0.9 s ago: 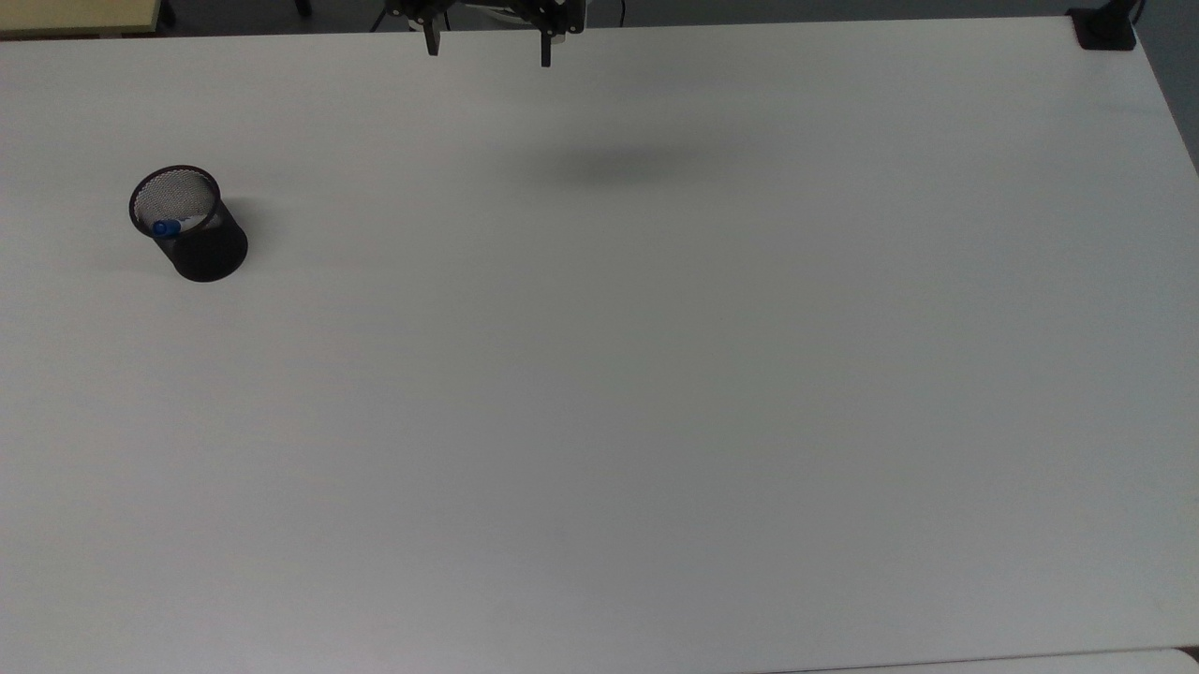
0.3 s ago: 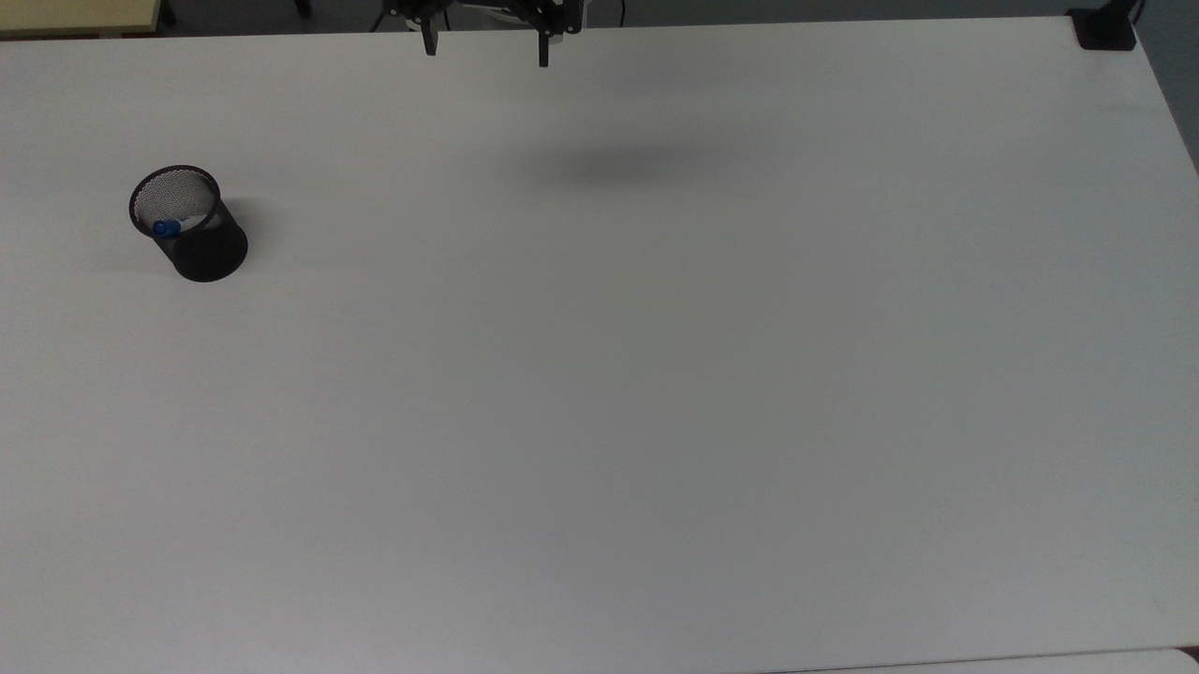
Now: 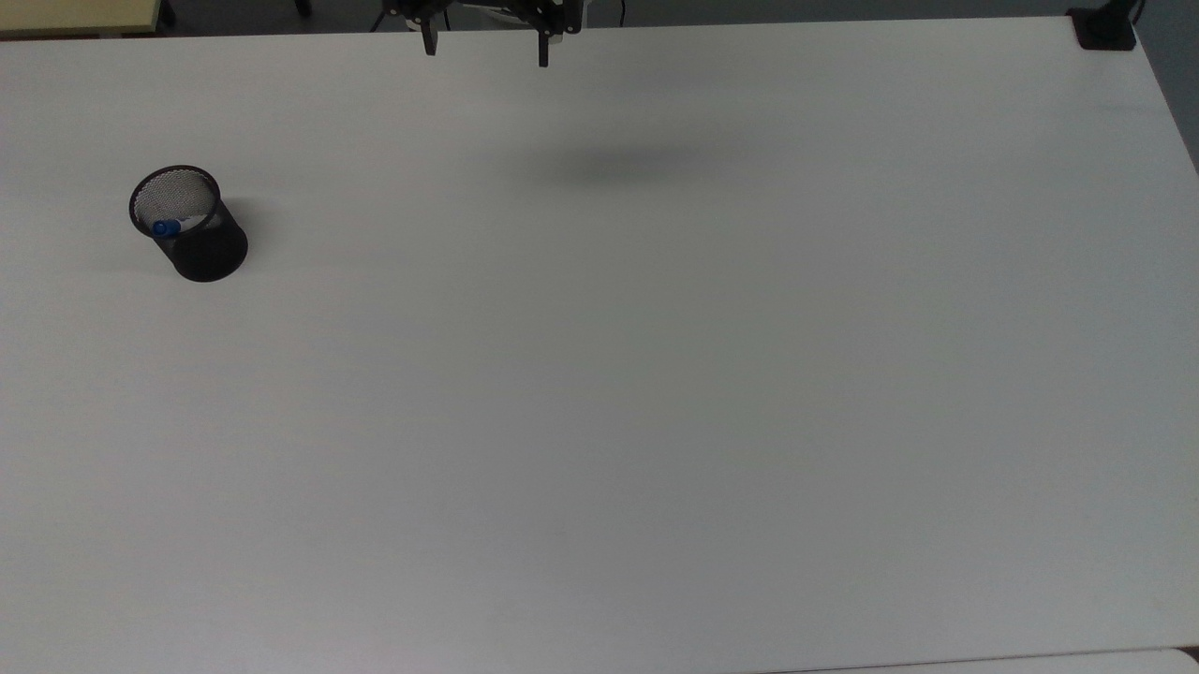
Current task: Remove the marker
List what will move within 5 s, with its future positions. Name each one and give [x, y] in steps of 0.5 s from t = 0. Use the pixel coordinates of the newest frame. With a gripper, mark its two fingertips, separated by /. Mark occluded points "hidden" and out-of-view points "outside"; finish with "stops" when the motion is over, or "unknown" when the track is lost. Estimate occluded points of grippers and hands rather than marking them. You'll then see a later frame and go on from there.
white marker with blue cap: [189, 227] [189, 227] [189, 227] [189, 227] [189, 227] [189, 227] [189, 227] [189, 227] [185, 222] [162, 192] [172, 159]
gripper: [438, 49]/[540, 59] [426, 48]/[528, 59] [392, 46]/[494, 59] [285, 66]/[387, 81] [155, 131]/[252, 150] [112, 190]/[205, 204] [127, 238]/[194, 247] [155, 250]/[180, 252] [154, 249]/[171, 250] [130, 217]/[148, 219] [140, 178]/[159, 180]

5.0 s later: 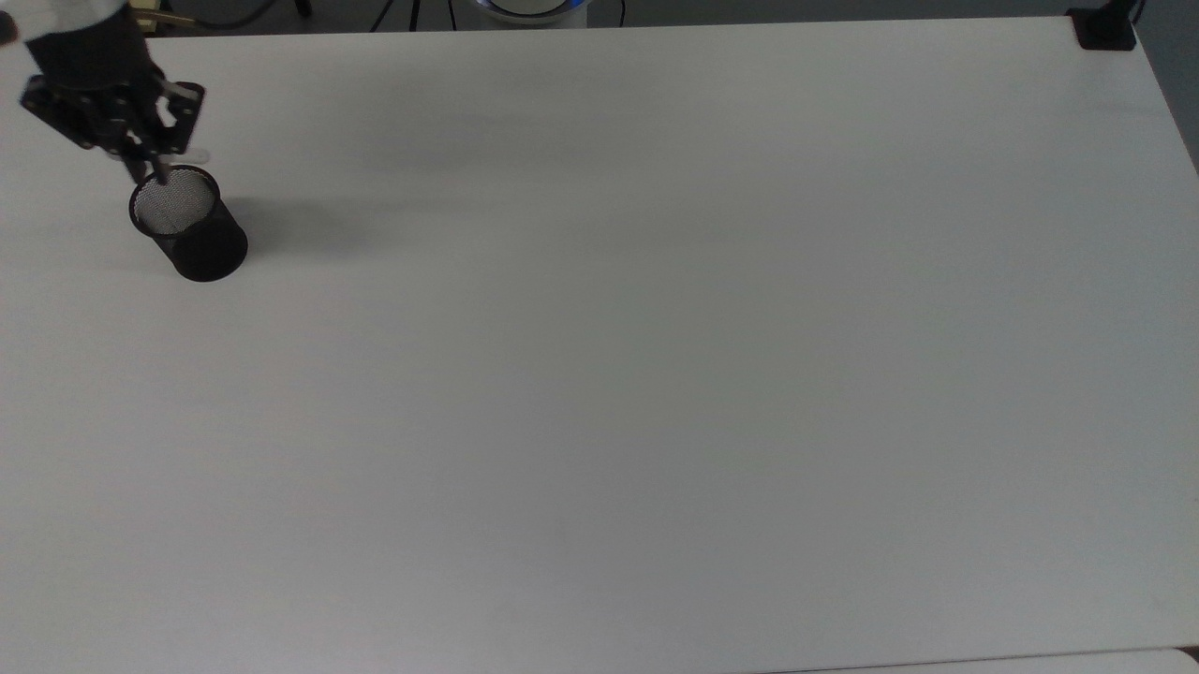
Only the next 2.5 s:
white marker with blue cap: [172, 159] hidden hidden [378, 238] [392, 236] [380, 236]
gripper: [140, 178]/[160, 180] [271, 210]/[289, 209] [333, 247]/[351, 245] [337, 263]/[395, 262] [419, 223]/[515, 225] [468, 80]/[572, 90]

